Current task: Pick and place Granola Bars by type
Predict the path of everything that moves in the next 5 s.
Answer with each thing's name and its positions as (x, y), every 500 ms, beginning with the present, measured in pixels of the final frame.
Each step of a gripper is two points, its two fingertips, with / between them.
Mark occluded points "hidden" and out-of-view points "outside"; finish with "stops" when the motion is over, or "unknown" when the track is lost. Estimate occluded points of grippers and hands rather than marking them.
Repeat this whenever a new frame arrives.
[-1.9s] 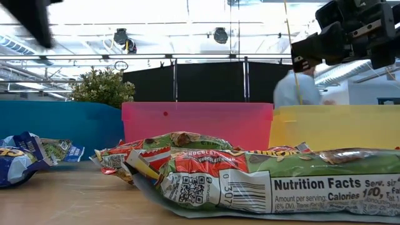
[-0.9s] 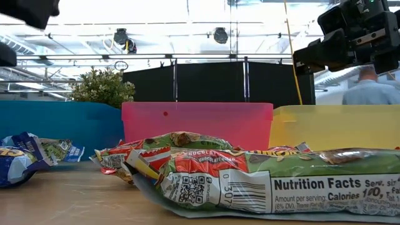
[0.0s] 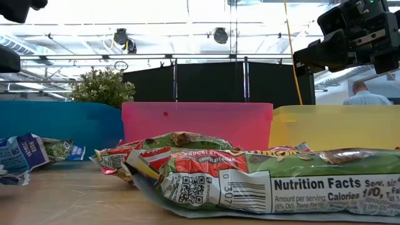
blue Quaker granola bar: (3, 175) (50, 175) (50, 175) (48, 177) (67, 154) (117, 92) (167, 31) hidden hidden hidden hidden
robot's left gripper: outside outside (89, 11)/outside (54, 161)/outside (59, 216)/outside (45, 194)/(3, 203) (98, 23)/(76, 9) (212, 85)/(212, 86) (209, 142)/(209, 144) (207, 148)/(208, 151) (208, 68)/(209, 66)
robot's right gripper: (294, 51)/(294, 51) (294, 54)/(294, 54) (296, 60)/(296, 60) stops

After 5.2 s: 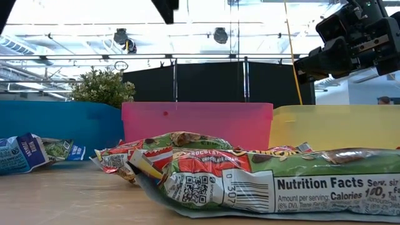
blue oatmeal raisin granola bar: (20, 154) (20, 154) (17, 152) (8, 146) (9, 90) (52, 21) (188, 45) (199, 108) hidden hidden hidden
robot's left gripper: (174, 28)/(177, 15) (26, 30)/outside outside outside outside outside (210, 49)/(211, 47) (192, 128)/(192, 128) (206, 115)/(205, 113) (114, 52)/(98, 36) (21, 57)/outside

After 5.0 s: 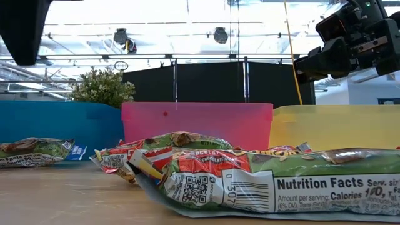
blue and green granola bar: (38, 153) (38, 153) (34, 156) (12, 164) (14, 165) (14, 165) (17, 164) (25, 108) (163, 73) hidden hidden
robot's left gripper: (21, 57)/outside (22, 118)/outside (21, 158)/outside outside outside outside outside (2, 129)/outside (199, 52)/(198, 50) (204, 130)/(204, 130) (209, 138)/(207, 139)

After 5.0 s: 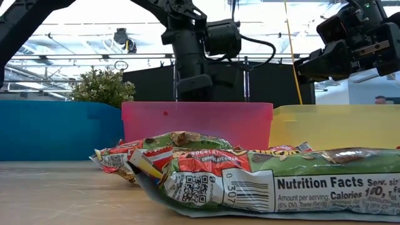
red and green granola bar: (277, 183) (277, 183) (277, 183) (277, 183) (277, 183) (277, 183) (277, 183) (277, 183) (277, 183) (269, 186) (277, 184)
robot's left gripper: (209, 138)/(207, 139) (184, 48)/(180, 47) (121, 35)/(121, 35) (105, 36)/(105, 36) (111, 57)/(109, 56) (110, 73)/(108, 73) (114, 63)/(112, 63) stops
robot's right gripper: (297, 66)/(297, 66) (296, 65)/(296, 65) (296, 65)/(296, 65) (287, 80)/(287, 80) (288, 69)/(288, 69) (270, 5)/(270, 5) outside (359, 54)/(310, 86) outside/(351, 133) outside/(343, 193) outside/(391, 120)

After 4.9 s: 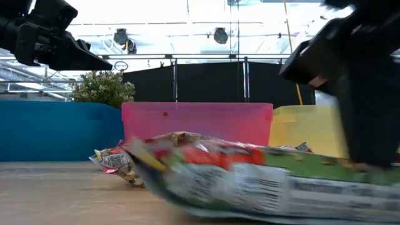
red and green granola bar: (275, 184) (286, 187) (286, 187) (286, 186) (292, 146) (307, 24) (305, 88) hidden hidden hidden hidden
robot's left gripper: (112, 65)/(111, 65) (112, 66)/(111, 66) (110, 71)/(108, 71) (110, 71)/(108, 71) (109, 72)/(107, 72) (110, 72)/(107, 72) (109, 74)/(107, 74) (108, 77)/(105, 77) stops
robot's right gripper: outside/(378, 175) outside/(299, 29) outside/(336, 128) outside/(356, 215) (387, 173)/(370, 172) (317, 25)/(315, 26) (326, 130)/(325, 130) (329, 146)/(326, 145) (330, 140)/(322, 137) (277, 13)/(268, 36) outside/(213, 11)

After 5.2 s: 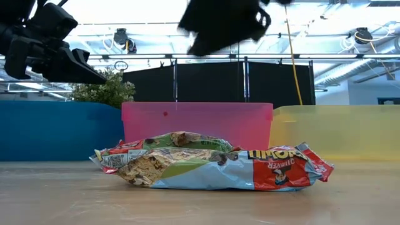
red and white Quaker granola bar: (227, 169) (227, 169) (226, 169) (250, 110) (280, 36) (305, 58) hidden hidden hidden hidden hidden
robot's left gripper: (107, 79)/(104, 80) (103, 87)/(101, 87) stops
robot's right gripper: (179, 23)/(187, 49) (274, 110)/(261, 126) (290, 215)/(269, 196) (289, 175)/(283, 173) (296, 29)/(294, 31) (321, 60)/(320, 59) (329, 129)/(328, 128) (331, 139)/(327, 134) (323, 106)/(321, 102) (245, 64)/(240, 66) (144, 61)/(144, 75)

